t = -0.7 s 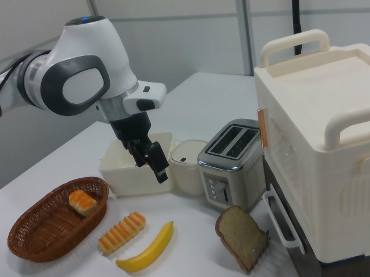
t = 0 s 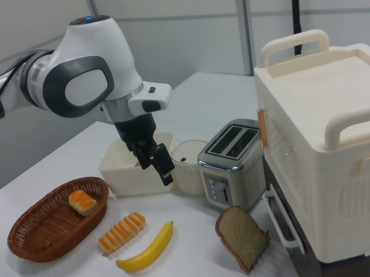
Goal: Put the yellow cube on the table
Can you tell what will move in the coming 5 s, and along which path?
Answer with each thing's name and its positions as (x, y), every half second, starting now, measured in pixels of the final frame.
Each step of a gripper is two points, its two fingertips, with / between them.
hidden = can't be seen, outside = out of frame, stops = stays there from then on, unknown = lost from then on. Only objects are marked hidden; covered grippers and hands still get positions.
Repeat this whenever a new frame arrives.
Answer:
gripper: (169, 183)/(149, 168) (171, 185)/(151, 170) (195, 211)/(177, 187) (223, 274)/(206, 239) outside/(229, 269) outside outside outside outside outside outside

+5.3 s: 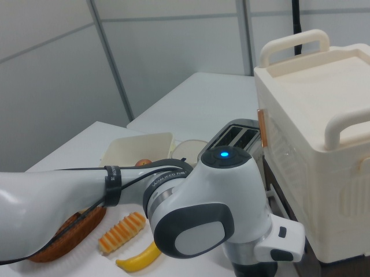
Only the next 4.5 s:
yellow cube: hidden hidden hidden hidden hidden (219, 240) (205, 232) (192, 227) (187, 237) (184, 244)
gripper: outside outside outside outside outside (223, 240)/(208, 226) (196, 223)/(182, 214) (204, 225)/(181, 213) (206, 217)/(182, 204) (190, 189)/(165, 174)

